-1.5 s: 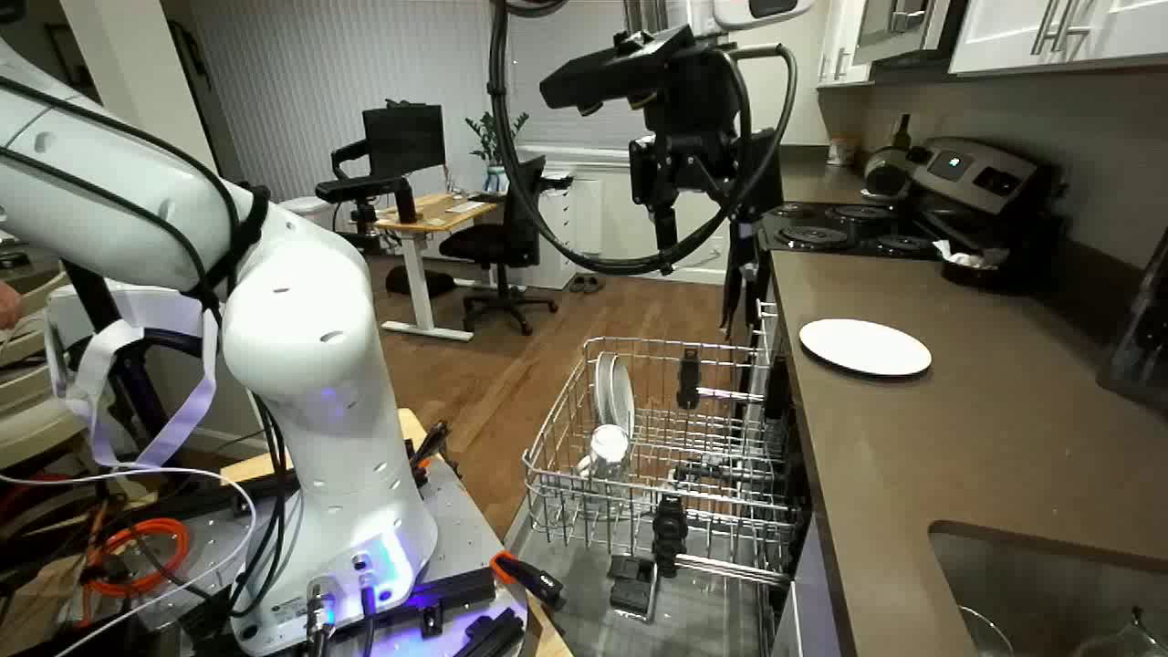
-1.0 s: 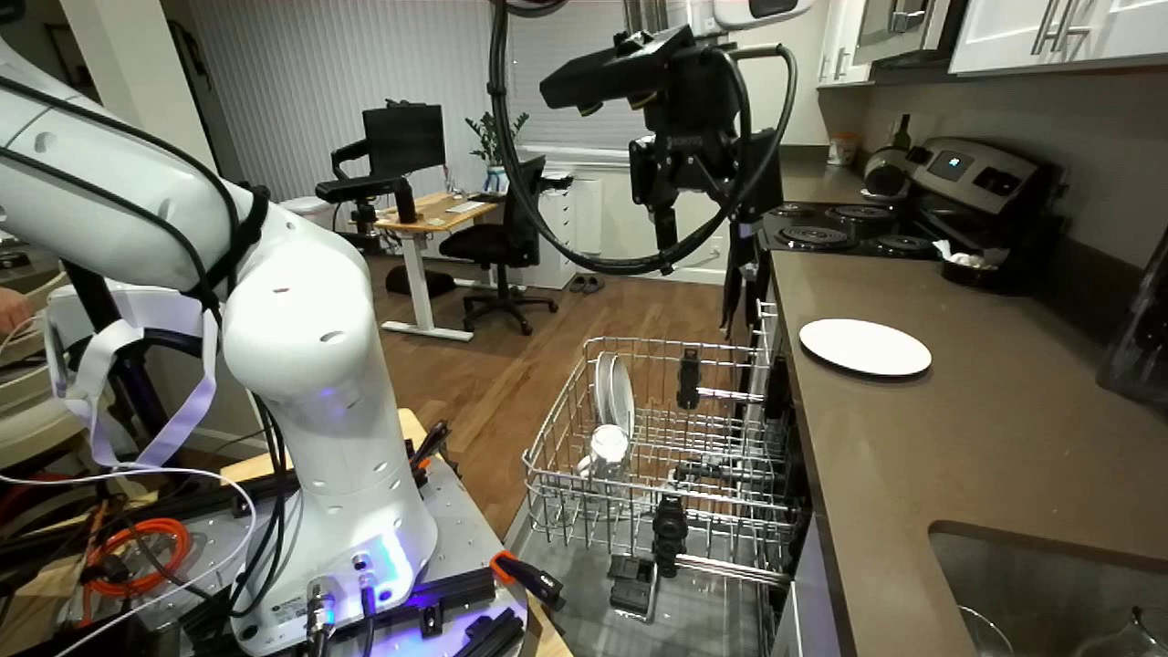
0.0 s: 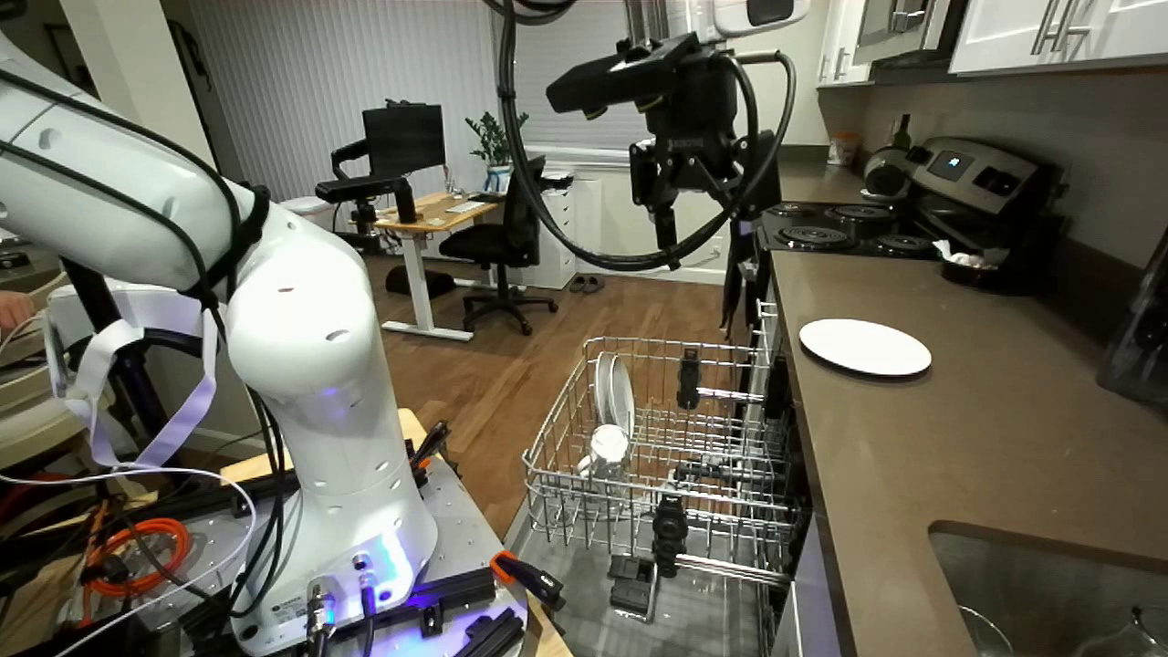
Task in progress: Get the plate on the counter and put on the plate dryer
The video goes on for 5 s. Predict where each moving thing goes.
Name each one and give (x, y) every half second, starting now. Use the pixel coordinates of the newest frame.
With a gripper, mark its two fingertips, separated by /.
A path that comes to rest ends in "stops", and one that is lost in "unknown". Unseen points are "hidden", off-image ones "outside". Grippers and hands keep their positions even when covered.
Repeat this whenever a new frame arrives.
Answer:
gripper: (741, 261)/(672, 249) (762, 244)/(695, 249) (795, 243)/(732, 261) (825, 243)/(770, 271) (825, 256)/(774, 280) (816, 264)/(765, 285) (809, 289)/(761, 306) (820, 314)/(777, 332) (832, 307)/(790, 327) (841, 319)/(798, 340) (842, 325)/(800, 347)

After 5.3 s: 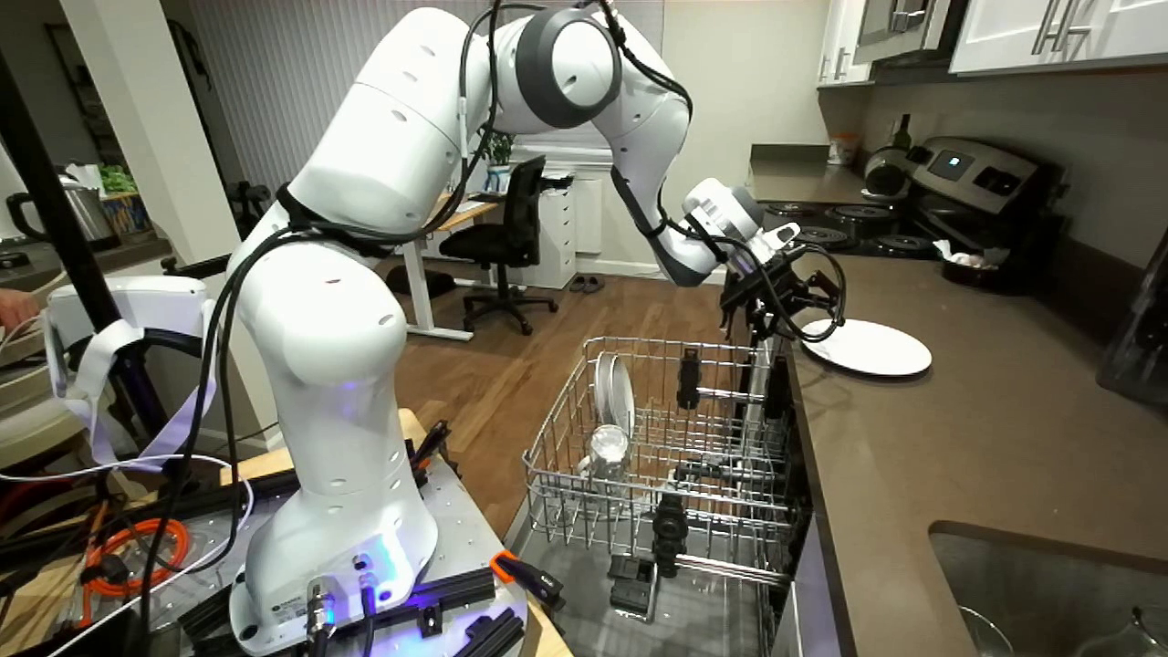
white plate: (865, 349) (866, 349) (868, 349) (867, 344) (852, 339) (843, 338) stops
gripper: (842, 326)/(800, 348) (846, 326)/(806, 347) (835, 332)/(813, 343) (820, 328)/(813, 332) (805, 323)/(799, 326) (792, 322)/(787, 325) (791, 323)/(785, 326) (791, 333)/(772, 344) (796, 333)/(784, 340) (803, 334)/(783, 347) (798, 334)/(793, 338)

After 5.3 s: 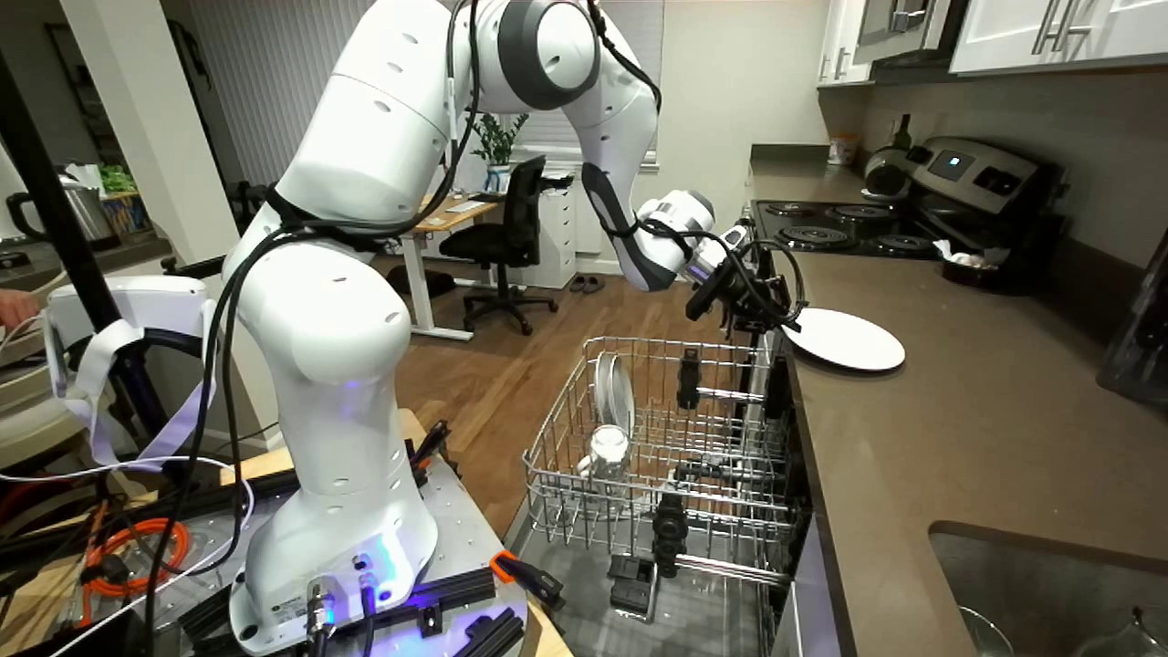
white plate: (843, 339) (830, 339) (825, 332) (808, 321) (791, 310) (724, 303) (669, 301) (670, 309) (661, 345) (658, 353) (670, 334)
gripper: (800, 331)/(796, 334) (786, 330)/(784, 333) (780, 325)/(778, 328) (780, 317)/(779, 320) (753, 306)/(751, 309) (680, 300)/(679, 303) (624, 299)/(622, 301) (637, 294)/(634, 295) (649, 327)/(645, 328) (613, 349)/(609, 349) (653, 313)/(650, 314)

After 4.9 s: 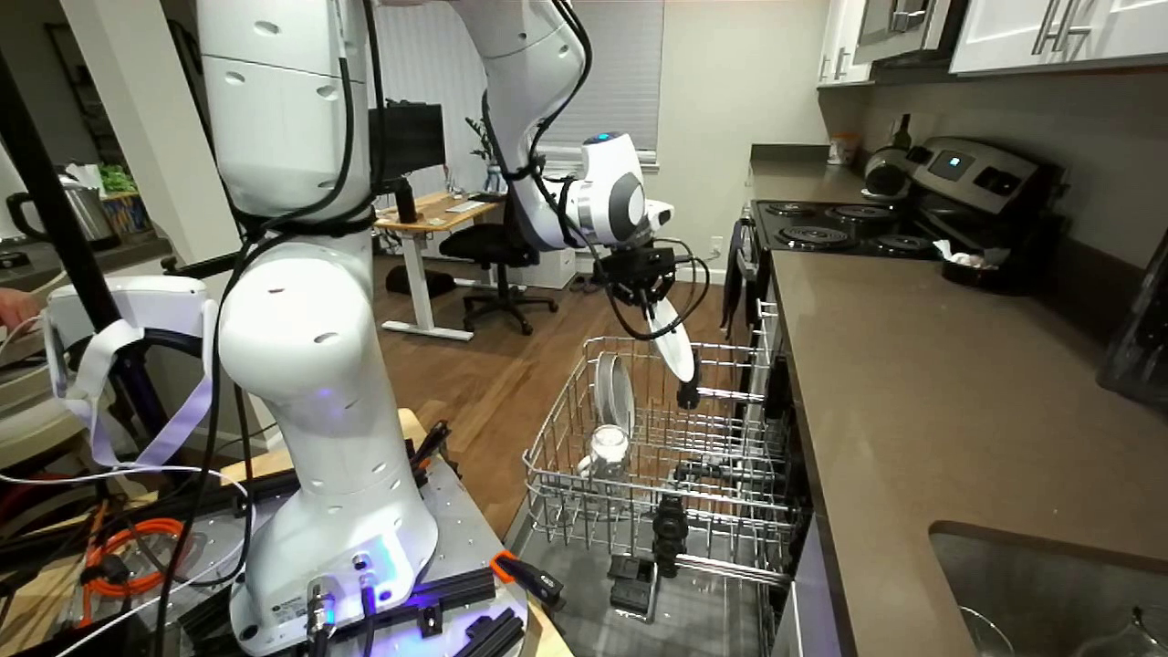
white plate: (670, 336) (671, 327) (662, 334) (652, 345) (641, 356) (638, 362) (630, 370) (628, 378) (631, 387) (633, 392) (633, 398)
gripper: (651, 317)/(648, 317) (658, 303)/(654, 303) (652, 310)/(649, 310) (640, 322)/(637, 322) (636, 331)/(633, 330) (633, 336)/(630, 335) (628, 342)/(625, 341) (628, 349)/(625, 348) (634, 357)/(631, 357) (636, 367)/(633, 366) (638, 373)/(630, 371)

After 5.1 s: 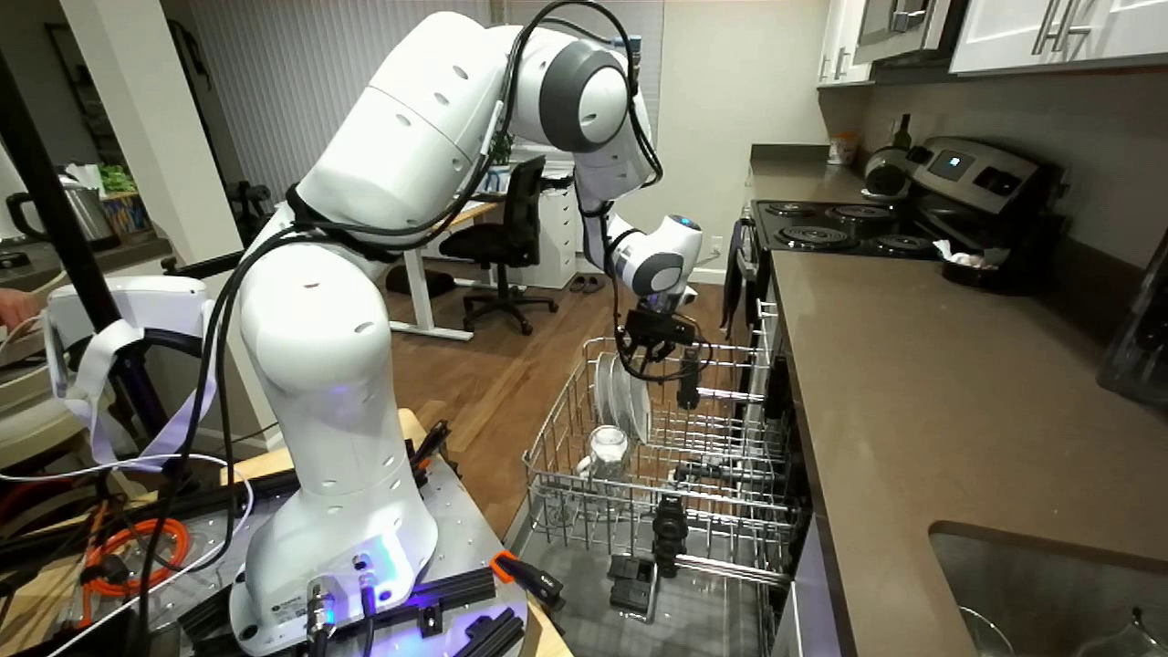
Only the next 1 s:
gripper: (640, 372)/(627, 369) (653, 351)/(622, 345) (670, 336)/(629, 333)

